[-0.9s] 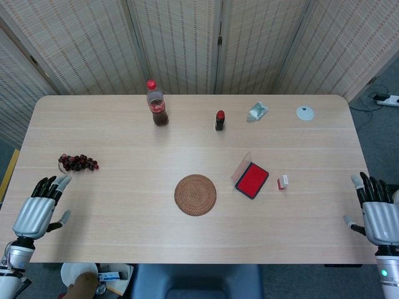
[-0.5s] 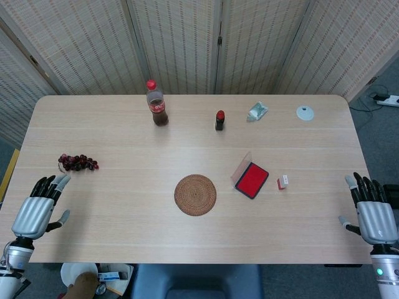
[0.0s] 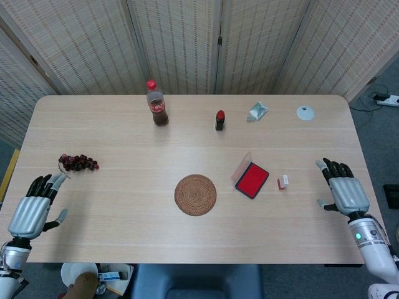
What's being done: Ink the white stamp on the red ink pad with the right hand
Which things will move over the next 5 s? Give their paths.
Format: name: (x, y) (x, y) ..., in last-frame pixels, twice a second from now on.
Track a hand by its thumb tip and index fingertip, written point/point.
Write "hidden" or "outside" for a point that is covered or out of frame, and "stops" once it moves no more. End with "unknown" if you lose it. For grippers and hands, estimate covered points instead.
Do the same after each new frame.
white stamp with red base: (283, 183) (283, 183) (283, 183) (283, 183) (283, 183) (283, 183) (283, 183) (283, 183) (283, 183) (280, 180) (273, 176)
right robot hand: (319, 200)/(316, 161) (298, 187)/(293, 163) (297, 189)/(291, 167) (294, 190)/(288, 168) (291, 190)/(286, 169) (289, 188)/(284, 171) (288, 187)/(283, 172) (287, 186)/(283, 173) (285, 184)/(282, 173) (282, 182)/(279, 172) (275, 179)/(270, 169)

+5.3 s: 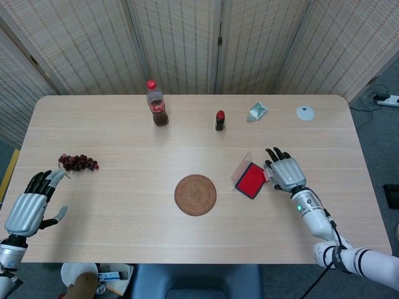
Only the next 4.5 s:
white stamp with red base: (269, 174) (263, 173) (262, 174) (263, 174) (262, 174) (271, 178) (280, 184) (282, 186) (281, 188) (279, 188)
right robot hand: (271, 178)/(266, 168) (265, 177)/(260, 166) (264, 177)/(259, 166) (266, 178)/(261, 167) (264, 178)/(259, 167) (276, 182)/(270, 170) (285, 187)/(280, 176) (286, 189)/(281, 178) (285, 189)/(279, 179) (284, 193)/(276, 174)

